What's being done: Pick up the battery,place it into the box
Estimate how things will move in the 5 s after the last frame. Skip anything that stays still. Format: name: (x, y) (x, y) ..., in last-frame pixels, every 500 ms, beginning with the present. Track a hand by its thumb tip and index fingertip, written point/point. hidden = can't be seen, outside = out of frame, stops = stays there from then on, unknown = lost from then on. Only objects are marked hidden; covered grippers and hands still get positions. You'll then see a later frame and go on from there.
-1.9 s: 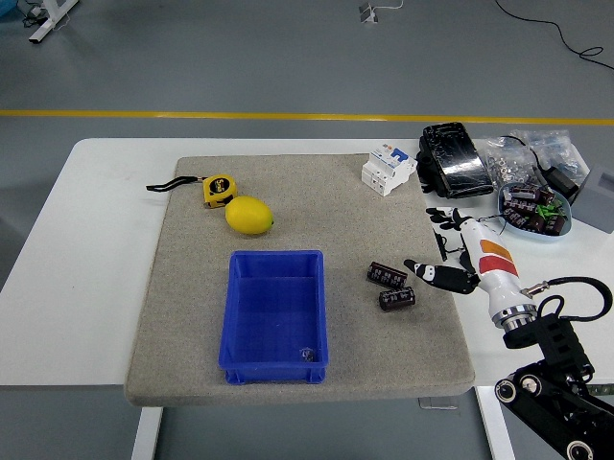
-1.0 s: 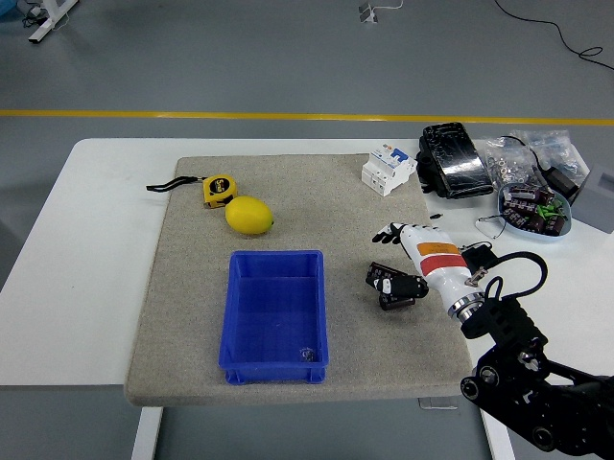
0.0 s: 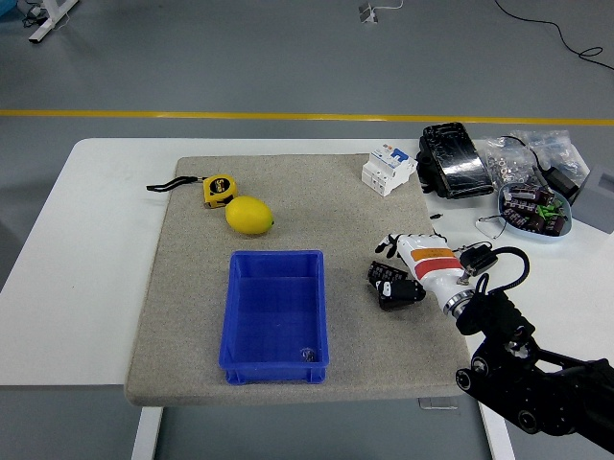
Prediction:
dark cylindrical battery: (388, 274) (389, 270) (387, 274) (388, 275) (392, 276) (392, 277) (396, 278) (396, 279) (394, 279) (388, 269) (355, 243)
dark cylindrical battery: (397, 298) (398, 297) (400, 298) (401, 310) (414, 353) hidden hidden hidden hidden hidden hidden
white and black robot hand: (375, 284)/(376, 251) (380, 278)/(375, 260) (371, 282)/(372, 254) (369, 281)/(371, 263) (373, 284)/(376, 265) (373, 286)/(377, 267) (375, 287)/(380, 269) (375, 286)/(382, 270) (373, 282)/(380, 269) (366, 272)/(373, 259) (333, 247)/(340, 233)
human hand with bead bracelet on the right: outside outside outside outside outside outside outside outside outside (44, 54)/(48, 60) (162, 23)/(166, 30)

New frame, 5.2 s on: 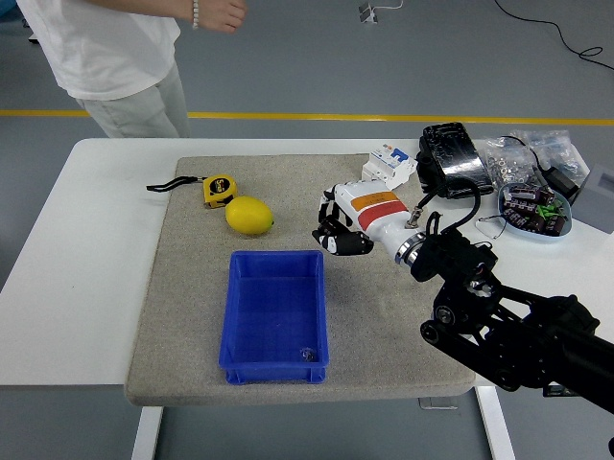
dark cylindrical battery: (336, 230) (270, 260) (253, 287) (250, 293) stops
dark cylindrical battery: (524, 194) (524, 194) (524, 194) (524, 194) hidden (375, 277) stops
white and black robot hand: (314, 234)/(320, 219) (248, 267)/(252, 251) (236, 291)/(230, 256) (255, 284)/(241, 223) (296, 258)/(290, 198) (307, 264)/(301, 205) (349, 275)/(340, 219) (371, 290)/(361, 237) (370, 298)/(360, 247) (370, 301)/(362, 254) (369, 302)/(368, 261)
human hand with bead bracelet on the right: (240, 3)/(245, 10) (433, 93)/(440, 101) (526, 191)/(533, 194) (500, 206)/(511, 209) (420, 240)/(435, 244) (342, 163)/(356, 164) (288, 53)/(286, 44) outside outside outside outside
human hand with ring on the left: outside outside (398, 3)/(372, 16) (394, 10)/(365, 28) (351, 17)/(325, 32) (318, 8)/(300, 18) outside outside outside outside outside

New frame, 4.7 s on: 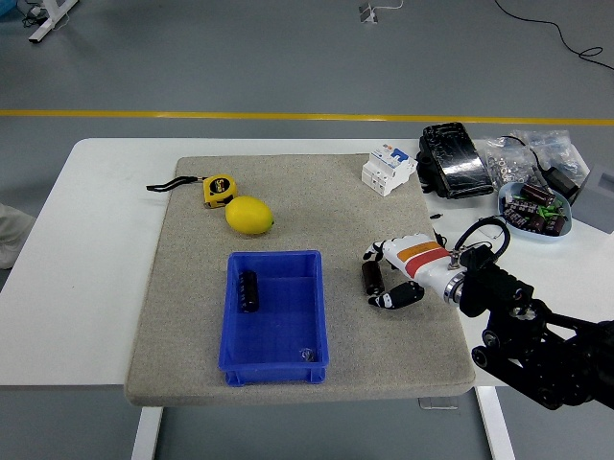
dark cylindrical battery: (372, 278) (374, 282) (374, 275) (361, 259) (315, 251) (298, 283) (300, 293) stops
white and black robot hand: (369, 301)/(364, 258) (369, 303)/(370, 264) (369, 296)/(370, 256) (355, 280)/(357, 238) (312, 273)/(309, 229) (277, 300)/(255, 231) (289, 262)/(276, 181) (378, 202)/(393, 126) (422, 193)/(460, 129) (442, 183)/(470, 143) (456, 178)/(476, 158)

